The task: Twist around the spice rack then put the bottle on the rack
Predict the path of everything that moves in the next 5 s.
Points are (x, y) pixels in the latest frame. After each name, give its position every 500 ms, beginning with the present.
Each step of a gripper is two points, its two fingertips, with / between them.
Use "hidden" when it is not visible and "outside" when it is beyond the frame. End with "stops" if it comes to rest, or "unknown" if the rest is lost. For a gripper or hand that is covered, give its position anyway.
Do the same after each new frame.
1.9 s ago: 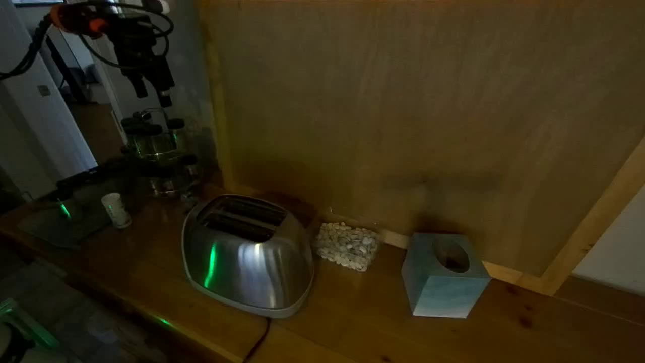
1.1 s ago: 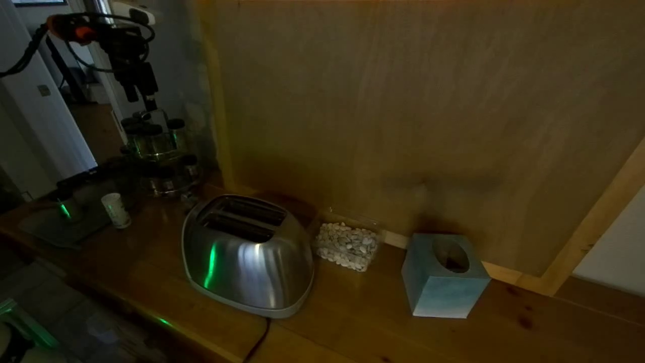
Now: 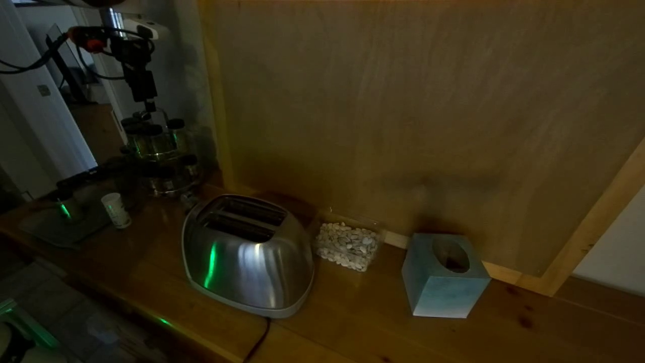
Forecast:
gripper: (151, 111)/(140, 102) (151, 112)/(142, 103) (151, 114)/(145, 105) (151, 115)/(147, 110) stops

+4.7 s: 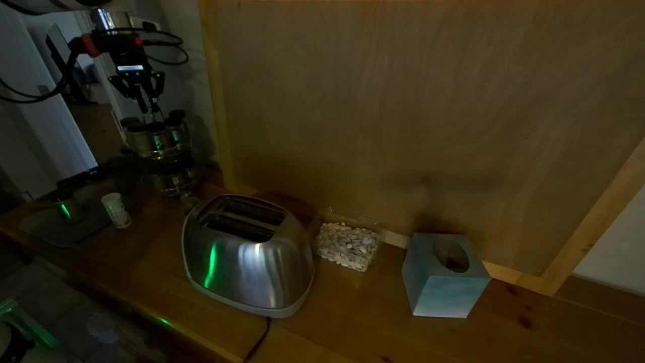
gripper: (156, 111)/(147, 112) (156, 112)/(146, 113) (157, 111)/(147, 114) (158, 110)/(148, 113) (163, 100)/(141, 108) (161, 93)/(125, 101) (154, 93)/(117, 99) (152, 106)/(120, 108) (147, 97)/(123, 93) (152, 99)/(140, 91) (144, 104)/(142, 97)

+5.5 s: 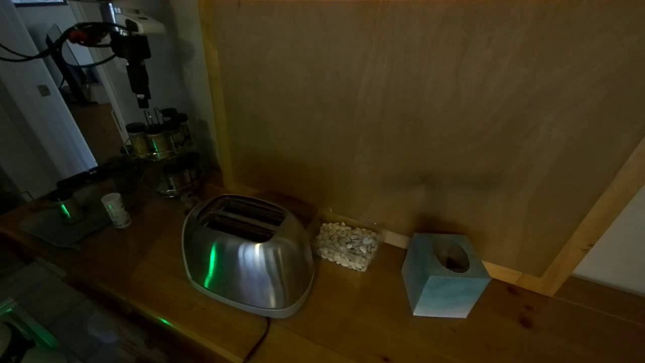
gripper: (145, 108)/(147, 100) (149, 112)/(153, 103) (154, 116)/(163, 106) (151, 117)/(165, 108) (145, 116)/(165, 108) (140, 115)/(165, 108) (144, 118)/(164, 112) (150, 118)/(161, 114) (156, 122)/(159, 121) (162, 124)/(162, 124) (162, 124)/(162, 124)

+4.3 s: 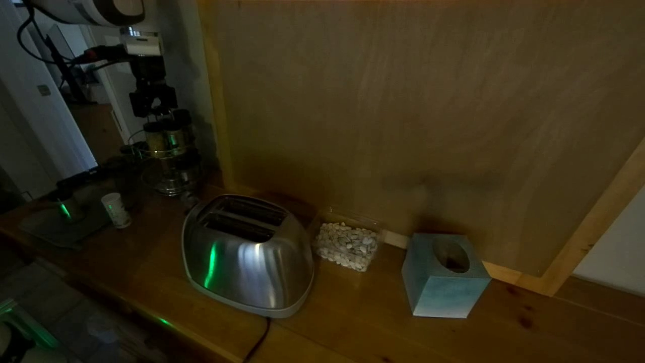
gripper: (160, 124)/(160, 124) (162, 124)/(162, 124) (164, 123)/(164, 123) (168, 120)/(168, 119) (168, 120)/(168, 120) (169, 122)/(168, 121) (172, 122)/(164, 119) (172, 119)/(159, 114) (173, 120)/(161, 114) (168, 118)/(157, 113) (161, 107)/(152, 101)

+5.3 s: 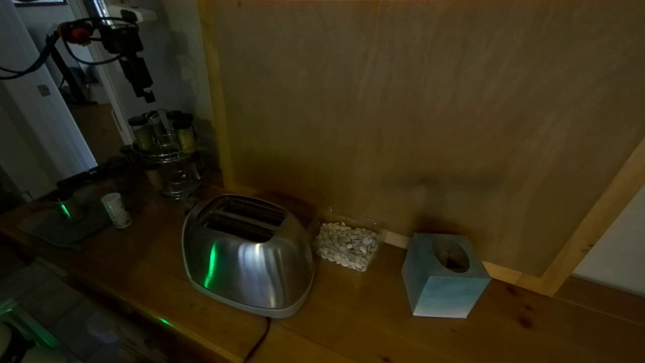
gripper: (151, 102)/(142, 97) (127, 111)/(121, 107) (129, 146)/(116, 142) (131, 151)/(116, 147) (133, 172)/(109, 170) (123, 192)/(97, 186) (118, 199)/(92, 192) (116, 200)/(101, 196) (119, 199)/(98, 193) (116, 201)/(103, 197) (118, 194)/(106, 190)

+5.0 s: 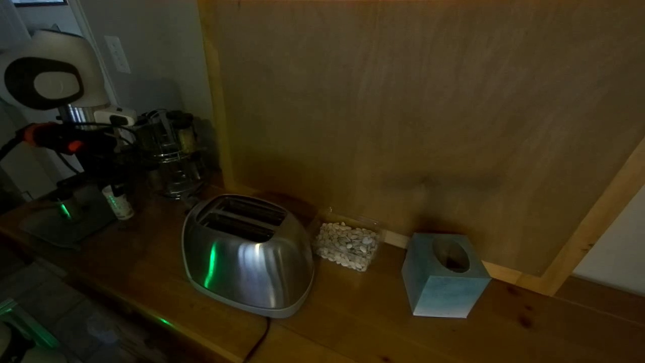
small white bottle: (118, 202) (115, 158) (127, 128) (139, 131) (140, 133) (140, 135) (141, 137) (146, 142) stops
gripper: (118, 194)/(106, 190) (114, 148)/(101, 145) (126, 117)/(114, 114) (140, 122)/(128, 119) (143, 122)/(131, 119) (140, 125)/(128, 122) (141, 128)/(129, 126) (144, 130)/(127, 126) (149, 125)/(125, 120) (143, 99)/(121, 95) (132, 75)/(111, 74)

